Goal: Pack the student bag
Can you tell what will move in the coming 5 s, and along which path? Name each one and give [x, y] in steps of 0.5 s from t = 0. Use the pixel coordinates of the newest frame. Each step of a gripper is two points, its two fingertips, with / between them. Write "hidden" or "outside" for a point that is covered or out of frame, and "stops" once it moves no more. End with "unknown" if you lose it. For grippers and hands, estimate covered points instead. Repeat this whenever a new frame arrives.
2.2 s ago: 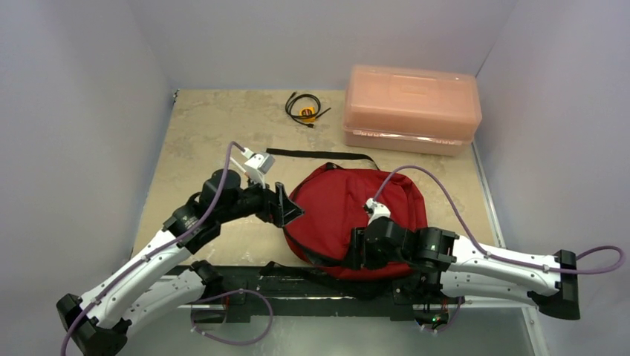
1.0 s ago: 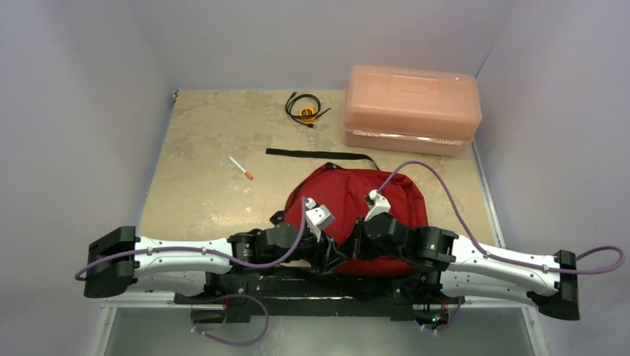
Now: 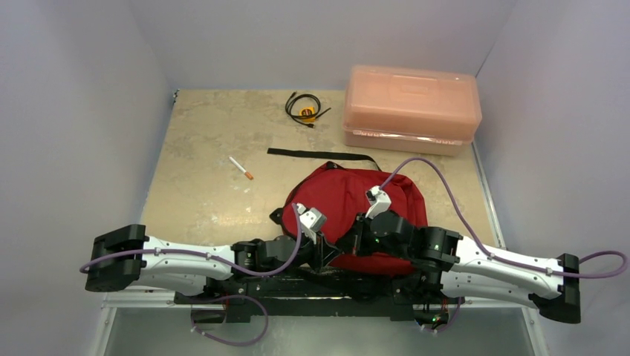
red backpack: [354, 221] [354, 221] [352, 219] [335, 209] [331, 208] [332, 208] [332, 208] [335, 208] [340, 212] [348, 216] [356, 213]
robot's left gripper: [340, 247]/[341, 248] [339, 245]/[339, 245] [334, 245]/[335, 246] [299, 230]/[300, 230] [304, 234]/[305, 234] [307, 232]/[307, 232] [291, 225]/[292, 225] [264, 199]/[265, 199] [304, 216]/[304, 216] [301, 218]/[302, 218] [250, 199]/[250, 199]
robot's right gripper: [336, 244]/[336, 244] [333, 241]/[351, 241] [349, 255]/[368, 261] [367, 232]/[372, 237] [325, 230]/[346, 221] [315, 245]/[326, 227] [314, 232]/[314, 232] [319, 234]/[319, 234] [312, 243]/[328, 221] [311, 229]/[314, 225] [343, 223]/[343, 223]

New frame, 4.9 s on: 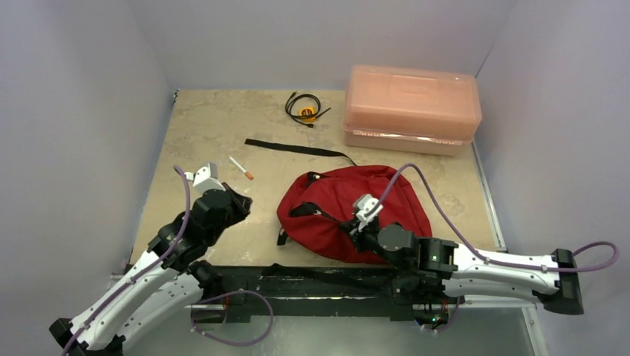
robot's left gripper: [251, 200]/[251, 199] [293, 211]/[301, 212] [307, 223]/[313, 220] [308, 212]/[313, 208] [313, 216]/[317, 210] [317, 208]/[319, 205] [313, 207]/[313, 207] [314, 215]/[314, 214] [302, 218]/[302, 218] [285, 202]/[285, 201] [306, 228]/[317, 238]
robot's right gripper: [339, 223]/[339, 223] [340, 225]/[340, 225] [341, 225]/[341, 225] [341, 224]/[341, 224] [341, 224]/[341, 224] [341, 224]/[341, 224] [341, 224]/[341, 224] [319, 234]/[330, 218] [317, 226]/[317, 226] [328, 230]/[328, 230] [329, 231]/[329, 231]

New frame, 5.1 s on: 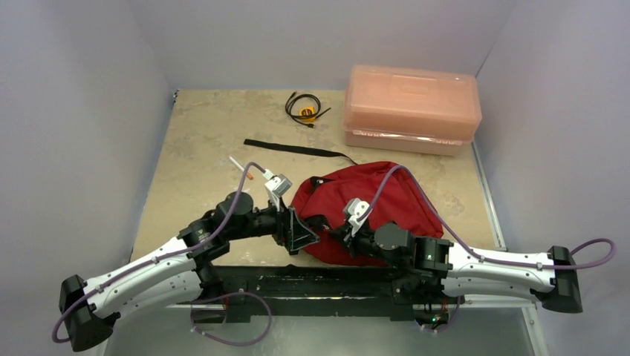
red backpack: [365, 213] [366, 213] [367, 213] [366, 213] [365, 213] [367, 217] [366, 220] [364, 223] stops
robot's left gripper: [308, 226]/[319, 237] [315, 223]/[321, 231] [319, 229]/[320, 230] [314, 226]/[314, 226] [306, 217]/[307, 217] [295, 214]/[296, 214] [311, 234]/[322, 245] [256, 224]/[275, 220] [245, 232]/[264, 224] [280, 238]/[290, 235] [320, 250]/[334, 247]
robot's right gripper: [329, 231]/[329, 231] [331, 232]/[331, 232] [331, 232]/[331, 232] [328, 231]/[328, 231] [327, 227]/[327, 227] [332, 243]/[332, 243] [327, 248]/[347, 230] [293, 242]/[320, 226] [297, 244]/[322, 226] [326, 232]/[326, 232] [327, 242]/[327, 242]

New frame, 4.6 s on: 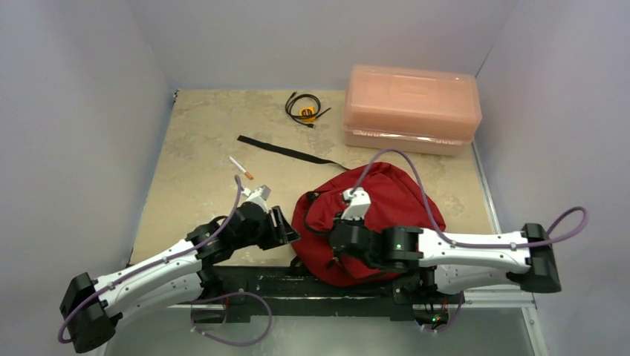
red backpack: [367, 225] [368, 226] [368, 227] [368, 227] [367, 227] [364, 217] [359, 201] stops
robot's left gripper: [288, 239]/[299, 236] [323, 251]/[335, 248] [322, 251]/[328, 253] [309, 247]/[319, 253] [308, 241]/[325, 245] [310, 226]/[310, 226] [304, 199]/[304, 199] [294, 209]/[304, 210] [302, 232]/[313, 235] [312, 229]/[322, 233] [309, 229]/[320, 228]
robot's right gripper: [327, 234]/[327, 234] [327, 242]/[327, 242] [327, 245]/[337, 244] [313, 241]/[337, 230] [323, 264]/[345, 249] [335, 255]/[355, 254] [325, 225]/[350, 219] [316, 230]/[333, 227] [316, 238]/[332, 235] [317, 259]/[334, 259] [317, 250]/[323, 250]

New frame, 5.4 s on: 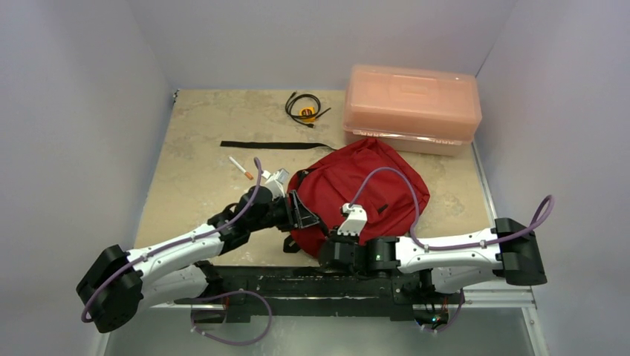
robot's left gripper: [310, 220]/[318, 219] [292, 207]/[292, 207] [296, 222]/[314, 222] [309, 234]/[320, 229] [294, 212]/[295, 211] [296, 216]/[296, 216] [295, 214]/[295, 214] [294, 214]/[295, 214] [290, 215]/[290, 215] [290, 210]/[291, 210] [285, 211]/[302, 210]
robot's right gripper: [324, 249]/[324, 249] [341, 262]/[341, 262] [338, 266]/[338, 266] [336, 264]/[336, 264] [353, 268]/[353, 268] [310, 260]/[317, 259] [307, 251]/[319, 255] [305, 242]/[310, 244] [321, 250]/[321, 250] [326, 266]/[326, 266] [313, 261]/[313, 261]

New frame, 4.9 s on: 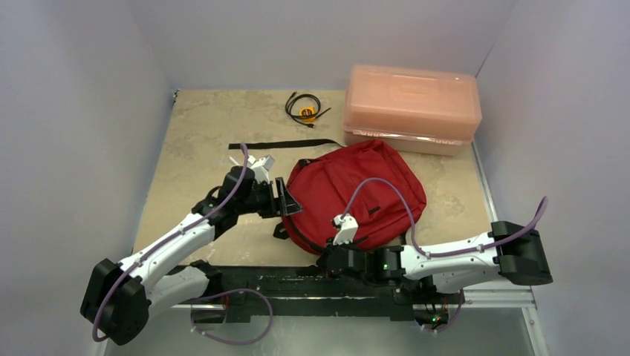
red backpack: [352, 200] [350, 203] [349, 203] [349, 203] [349, 203] [350, 206] [350, 207] [350, 207] [346, 209] [342, 211] [339, 213]
robot's left gripper: [288, 209]/[301, 208] [287, 209]/[299, 209] [262, 188]/[284, 187] [180, 217]/[206, 203] [222, 218]/[242, 211] [284, 221]/[302, 217] [289, 200]/[308, 195] [296, 201]/[297, 201] [293, 206]/[293, 206] [288, 207]/[289, 207] [276, 217]/[287, 216]
robot's right gripper: [317, 262]/[317, 262] [315, 262]/[315, 262] [278, 272]/[304, 252] [272, 232]/[294, 212] [305, 201]/[305, 201] [315, 199]/[315, 199] [316, 199]/[316, 199] [323, 198]/[323, 198] [304, 208]/[306, 207] [291, 226]/[296, 223] [304, 219]/[304, 219]

